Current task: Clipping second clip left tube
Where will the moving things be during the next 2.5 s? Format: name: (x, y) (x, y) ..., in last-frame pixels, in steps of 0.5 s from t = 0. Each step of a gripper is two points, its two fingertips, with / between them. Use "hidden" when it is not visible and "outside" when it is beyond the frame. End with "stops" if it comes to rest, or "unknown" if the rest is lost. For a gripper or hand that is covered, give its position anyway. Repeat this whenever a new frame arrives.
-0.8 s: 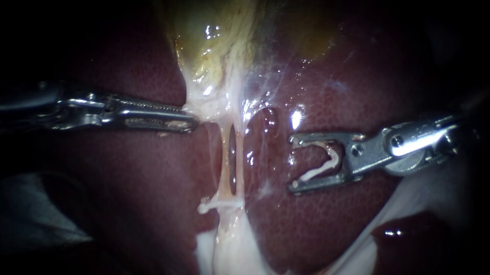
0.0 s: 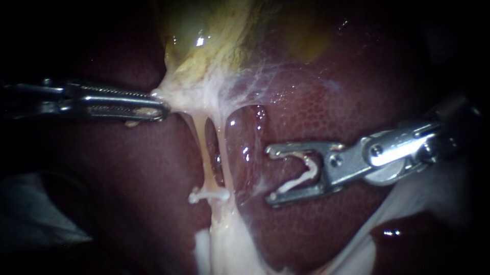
white surgical clip: (298, 173) (265, 179) (232, 184) (212, 193) (202, 196) (202, 193)
right gripper: (267, 150)/(267, 201) (237, 159)/(237, 206) (207, 167)/(206, 211) (183, 178)/(185, 221) (170, 188)/(173, 219) (171, 193)/(171, 205)

